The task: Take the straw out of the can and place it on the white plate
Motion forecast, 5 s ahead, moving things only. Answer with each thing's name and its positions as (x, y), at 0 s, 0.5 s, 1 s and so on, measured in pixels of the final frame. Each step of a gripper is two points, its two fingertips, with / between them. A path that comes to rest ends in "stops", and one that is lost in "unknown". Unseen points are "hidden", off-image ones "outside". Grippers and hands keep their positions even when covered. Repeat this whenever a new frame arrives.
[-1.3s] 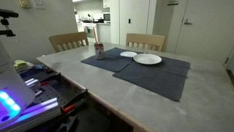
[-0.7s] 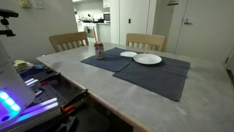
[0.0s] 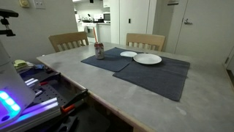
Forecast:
orange straw: (97, 43) (97, 43) (97, 43) (97, 43) (97, 43) (97, 43) (96, 43) (96, 42) (96, 38) (98, 31) (101, 26)
gripper: (101, 1)/(92, 3) (98, 12)/(89, 14) (97, 26)/(88, 26) (98, 27)/(89, 27) (99, 30)/(90, 31) (98, 33)/(92, 33) (96, 34)/(95, 34) (96, 32)/(95, 32) (97, 27)/(96, 28) (98, 18)/(97, 19) (98, 12)/(97, 13)

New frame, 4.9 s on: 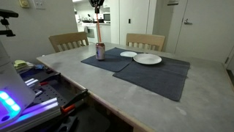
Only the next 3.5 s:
orange straw: (99, 26) (106, 25) (114, 24) (121, 24) (133, 35) (143, 42) (145, 51) (141, 56)
gripper: (98, 13)/(97, 13) (98, 12)/(97, 12) (103, 8)/(102, 9) (117, 10)/(116, 11) (128, 22)/(127, 23) (137, 34)/(136, 35) (139, 41)/(138, 41) (140, 37)/(134, 41)

